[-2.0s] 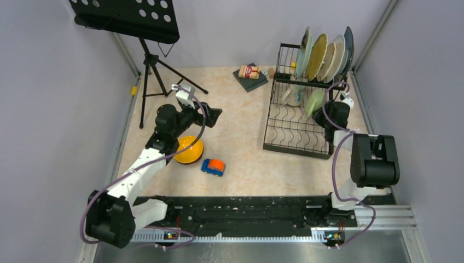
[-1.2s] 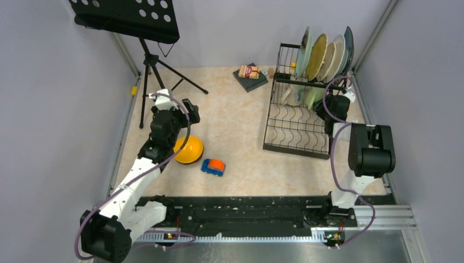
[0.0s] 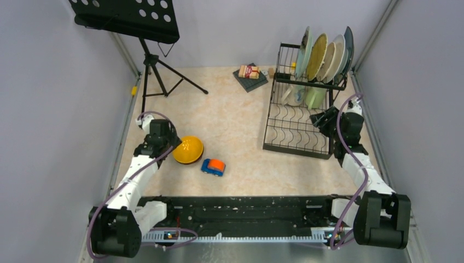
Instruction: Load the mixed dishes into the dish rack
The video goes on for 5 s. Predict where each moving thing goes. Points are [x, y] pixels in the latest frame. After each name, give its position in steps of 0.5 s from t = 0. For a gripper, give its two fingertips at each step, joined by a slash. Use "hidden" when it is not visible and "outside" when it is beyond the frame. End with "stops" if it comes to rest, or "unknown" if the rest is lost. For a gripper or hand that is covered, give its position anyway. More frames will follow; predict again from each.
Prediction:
yellow bowl: [188, 149] [188, 149] [190, 147] [190, 144] [191, 142] [192, 137] [200, 129] [214, 116] [225, 115] stops
robot's left gripper: [167, 148]/[176, 140] [173, 153]/[180, 148] [175, 150]/[177, 149] [176, 147]/[176, 146] [176, 146]/[176, 146] [176, 139]/[177, 139] [187, 129]/[187, 129] [201, 115]/[201, 115] [214, 112]/[214, 112] [217, 112]/[217, 112] [218, 111]/[218, 111]
robot's right gripper: [312, 116]/[319, 121] [309, 119]/[315, 124] [308, 119]/[314, 124] [308, 121]/[314, 127] [307, 121]/[314, 127] [302, 119]/[311, 127] [297, 111]/[306, 119] [277, 108]/[285, 112] [248, 114]/[253, 116] [241, 114]/[244, 116] [240, 114]/[242, 115]

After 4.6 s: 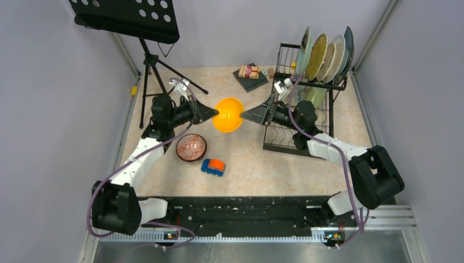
yellow bowl: [228, 116] [229, 115] [229, 114] [230, 113] [230, 113] [234, 113] [241, 114] [265, 117] [294, 117] [313, 118] [322, 117]
robot's right gripper: [240, 114]/[243, 115] [239, 115]/[242, 117] [236, 115]/[238, 117] [236, 115]/[237, 117] [236, 116]/[238, 117] [237, 116]/[241, 117] [244, 117]/[251, 118] [268, 114]/[277, 115] [293, 121]/[305, 123] [311, 121]/[323, 124] [318, 117]/[330, 118]

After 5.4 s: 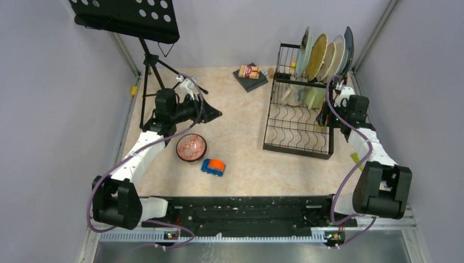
robot's left gripper: [216, 112]/[222, 113] [216, 112]/[222, 113] [216, 112]/[222, 113] [216, 112]/[222, 113] [217, 113]/[222, 113] [213, 111]/[219, 111] [199, 111]/[209, 110] [183, 118]/[197, 113] [177, 128]/[190, 120] [174, 135]/[186, 127] [176, 137]/[187, 129]
robot's right gripper: [319, 118]/[331, 118] [320, 113]/[332, 112] [319, 118]/[331, 116] [319, 117]/[333, 117] [320, 116]/[335, 117] [320, 117]/[332, 118] [318, 115]/[333, 117] [314, 116]/[327, 120] [315, 105]/[326, 113] [314, 113]/[323, 120] [311, 117]/[321, 123]

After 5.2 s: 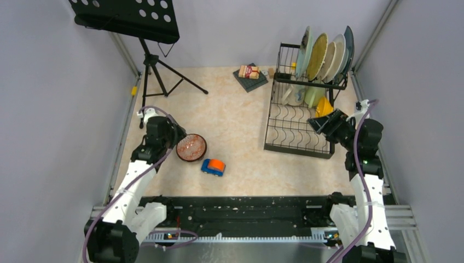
red and blue patterned bowl: [191, 147] [191, 147] [194, 145] [203, 141] [207, 139] stops
dark bowl with beige interior: [191, 148] [191, 148] [194, 147] [203, 142] [207, 139] stops
robot's left gripper: [172, 138]/[183, 130] [170, 148]/[180, 141] [179, 152]/[182, 150] [193, 144]/[196, 143] [190, 141]/[195, 139] [188, 139]/[191, 138] [187, 135]/[189, 135] [186, 138]/[189, 137] [188, 137]/[189, 136] [189, 136]/[190, 136] [193, 138]/[197, 137]
robot's right gripper: [310, 119]/[320, 125] [310, 112]/[319, 119] [309, 110]/[316, 118] [308, 111]/[315, 119] [307, 113]/[314, 122] [307, 114]/[313, 122] [307, 115]/[313, 123] [307, 116]/[313, 124] [307, 116]/[314, 124] [306, 115]/[313, 123] [306, 113]/[312, 120]

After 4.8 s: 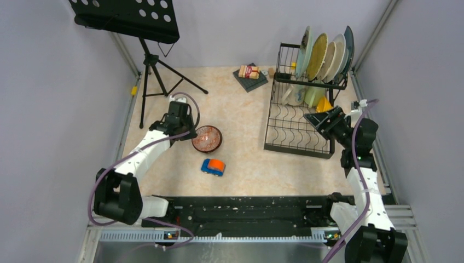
robot's left gripper: [191, 135]/[195, 134] [194, 138]/[195, 138] [195, 139]/[197, 139] [196, 139]/[199, 139] [198, 139]/[200, 139] [199, 139]/[202, 139] [202, 142]/[204, 141] [201, 141]/[203, 141] [201, 142]/[204, 141] [201, 140]/[203, 139] [196, 136]/[202, 134]
robot's right gripper: [306, 114]/[312, 121] [305, 113]/[311, 120] [305, 112]/[311, 119] [301, 113]/[307, 119] [258, 117]/[268, 117] [227, 131]/[239, 130] [214, 132]/[226, 132] [212, 135]/[221, 135] [214, 136]/[220, 136] [217, 135]/[220, 135] [218, 134]/[218, 134]

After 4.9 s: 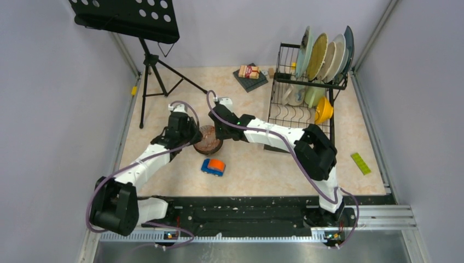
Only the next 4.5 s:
red and blue patterned bowl: [208, 138] [207, 136] [210, 134] [213, 133] [221, 128] stops
robot's left gripper: [197, 137]/[202, 135] [186, 133]/[195, 130] [198, 132]/[200, 131] [204, 134]/[204, 134] [216, 126]/[216, 126] [219, 124]/[219, 124] stops
robot's right gripper: [218, 134]/[218, 134] [218, 131]/[218, 131] [220, 129]/[220, 129] [219, 128]/[226, 127] [227, 128]/[237, 130] stops

